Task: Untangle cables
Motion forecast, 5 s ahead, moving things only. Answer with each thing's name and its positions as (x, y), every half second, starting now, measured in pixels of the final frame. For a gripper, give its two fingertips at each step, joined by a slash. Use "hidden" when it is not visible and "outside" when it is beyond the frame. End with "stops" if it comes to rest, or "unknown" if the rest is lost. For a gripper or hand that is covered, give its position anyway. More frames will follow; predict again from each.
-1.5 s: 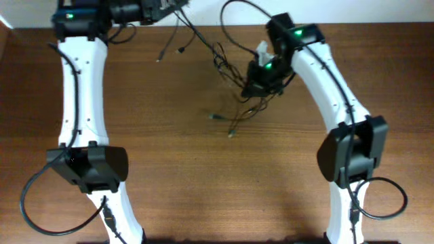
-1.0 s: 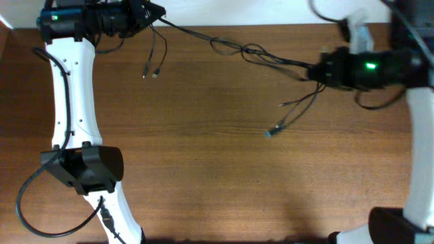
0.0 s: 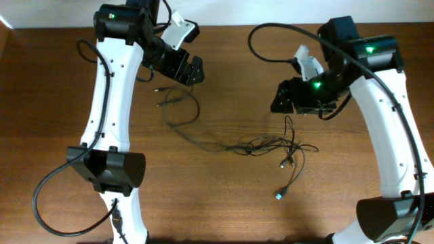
thin black cable: (214, 132) (219, 134) (225, 135) (239, 114) (253, 86) (253, 73) (241, 40) (162, 46) (42, 75) (26, 144) (21, 177)
thin black cable: (234, 136) (240, 137) (245, 138) (256, 116) (265, 86) (269, 80) (289, 79) (281, 107) (247, 132) stops
black USB cable with strap: (279, 153) (282, 154) (285, 155) (290, 128) (293, 89) (290, 80) (294, 84) (284, 102) (250, 117) stops
robot's left gripper: (175, 67)/(203, 78) (231, 135)/(242, 151) (236, 144)/(243, 157) (255, 88)/(255, 88) (281, 60)/(281, 60) (288, 53)/(288, 53) outside outside outside outside outside
robot's right gripper: (273, 109)/(296, 110) (320, 93)/(346, 103) (319, 93)/(346, 102) (316, 90)/(341, 98) (285, 64)/(302, 72) (284, 57)/(305, 69) (330, 85)/(351, 100) (332, 94)/(355, 108) (304, 97)/(324, 106) (270, 99)/(291, 103) (271, 101)/(291, 105)

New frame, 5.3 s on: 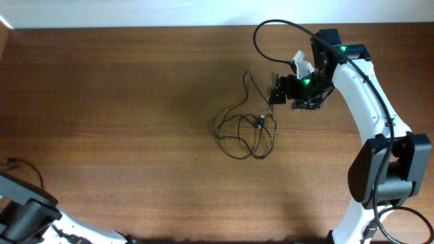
thin black cable: (247, 132) (247, 132) (247, 132) (248, 133) (249, 134) (250, 134) (248, 127) (233, 68) (214, 74) (197, 73) (194, 72)
black USB cable with strap: (250, 117) (250, 117) (250, 117) (251, 117) (252, 117) (252, 117) (253, 112) (261, 89) (263, 98) (262, 101) (256, 106)
robot's left gripper: outside outside/(12, 146) (122, 83)/(151, 76) (207, 124)/(216, 128) (216, 126)/(223, 129) (223, 132)/(228, 134) (225, 132)/(225, 132) (232, 39)/(232, 39) outside (172, 10)/(172, 10) (171, 6)/(171, 6)
robot's right gripper: (271, 101)/(292, 106) (273, 101)/(294, 105) (273, 101)/(295, 106) (274, 103)/(295, 107) (274, 103)/(295, 107) (274, 103)/(295, 107) (274, 103)/(295, 108) (269, 98)/(289, 102) (261, 92)/(279, 97) (244, 71)/(263, 81) (226, 92)/(247, 95)

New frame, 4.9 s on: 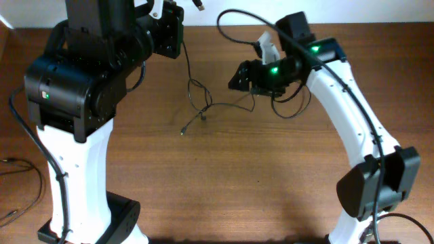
thin black cable: (195, 75) (192, 63) (144, 53) (154, 48) (175, 84) (186, 112) (186, 113) (186, 114) (206, 98) (227, 86) (191, 129)
black USB cable with strap: (258, 106) (249, 106) (231, 102) (290, 107) (303, 122) (303, 132) (308, 132) (312, 132) (322, 118) (341, 108) (305, 142)
robot's left gripper: (171, 7)/(171, 7) outside outside outside (113, 30)/(113, 30) (130, 48)/(130, 48) (140, 58)/(140, 58) (140, 58)/(140, 58) (140, 59)/(140, 59) (127, 73)/(127, 73) (128, 66)/(128, 66)
robot's right gripper: (230, 86)/(250, 90) (223, 109)/(244, 113) (227, 116)/(247, 121) (320, 115)/(338, 125) (315, 109)/(335, 119) (248, 112)/(267, 115) (240, 140)/(247, 141) (237, 145)/(247, 145) (246, 120)/(246, 120) (376, 69)/(376, 69) (345, 77)/(354, 81)

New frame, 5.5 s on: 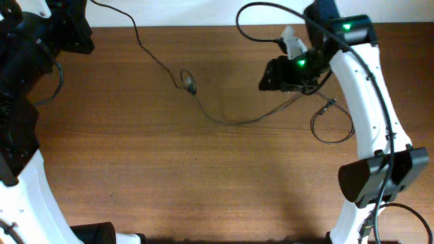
thin black cable: (149, 51) (151, 57) (158, 63) (173, 70) (217, 49) (200, 78) (201, 111) (210, 122) (211, 122) (211, 122) (213, 115)
black USB cable with strap: (285, 114) (283, 115) (284, 114) (290, 112) (318, 104) (311, 108) (305, 110) stops
robot's left gripper: outside outside outside outside (74, 7)/(74, 7) (100, 18)/(100, 18) (164, 83)/(187, 80) (188, 101)/(216, 103) (183, 111)/(212, 106) (189, 115)/(205, 113) (199, 105)/(201, 105)
robot's right gripper: (260, 87)/(279, 88) (197, 91)/(219, 90) (183, 91)/(198, 91) (220, 86)/(220, 86) (364, 61)/(364, 61) (315, 60)/(315, 60) (191, 96)/(220, 97) (287, 77)/(316, 89) (288, 84)/(319, 94) stops

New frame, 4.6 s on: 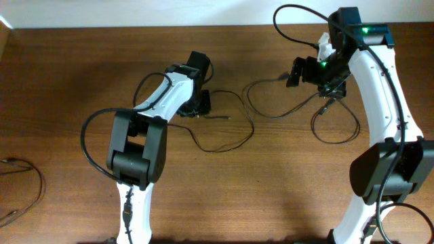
thin black cable: (212, 122) (214, 114) (85, 58) (42, 123) (39, 133) (37, 138) stops
black USB cable with strap: (305, 110) (305, 110) (305, 110) (305, 110) (305, 110) (303, 110) (299, 110) (295, 110) (278, 91) (285, 102) (250, 85)
robot's left gripper: (190, 115)/(202, 113) (200, 95)/(202, 95) (69, 44)/(71, 43) outside/(6, 113) outside/(23, 65) (168, 53)/(195, 53) (244, 99)/(264, 102) (229, 100)/(229, 100) (246, 75)/(246, 75) (291, 98)/(305, 106) (248, 77)/(266, 88)
robot's right gripper: (288, 85)/(319, 94) (288, 84)/(319, 94) (288, 85)/(319, 94) (287, 86)/(317, 95) (287, 86)/(317, 95) (317, 81)/(346, 95) (345, 83)/(373, 102) (345, 85)/(373, 103) stops

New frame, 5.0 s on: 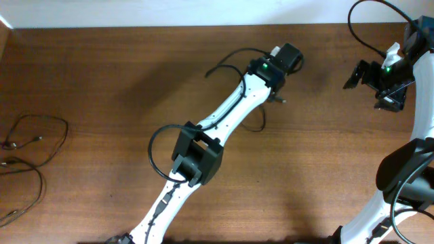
black USB cable with strap: (250, 85) (245, 91) (248, 95) (241, 73) (204, 82) (214, 108) (214, 108) (212, 107) hidden (58, 79) (58, 79)
robot's left gripper: (248, 77)/(266, 88) (243, 83)/(257, 95) (251, 96)/(255, 100) (209, 43)/(209, 43) (125, 45)/(125, 45) (213, 78)/(224, 80) (225, 100)/(241, 102) (234, 110)/(234, 110) (96, 22)/(96, 22) (18, 75)/(46, 58) (71, 38)/(110, 25)
robot's right gripper: (345, 87)/(374, 105) (345, 87)/(374, 105) (345, 88)/(374, 105) (345, 88)/(374, 105) (338, 86)/(368, 102) (337, 87)/(367, 103) (337, 87)/(367, 103) (337, 87)/(367, 103) (337, 87)/(367, 103) (337, 88)/(367, 104) (339, 81)/(378, 89)

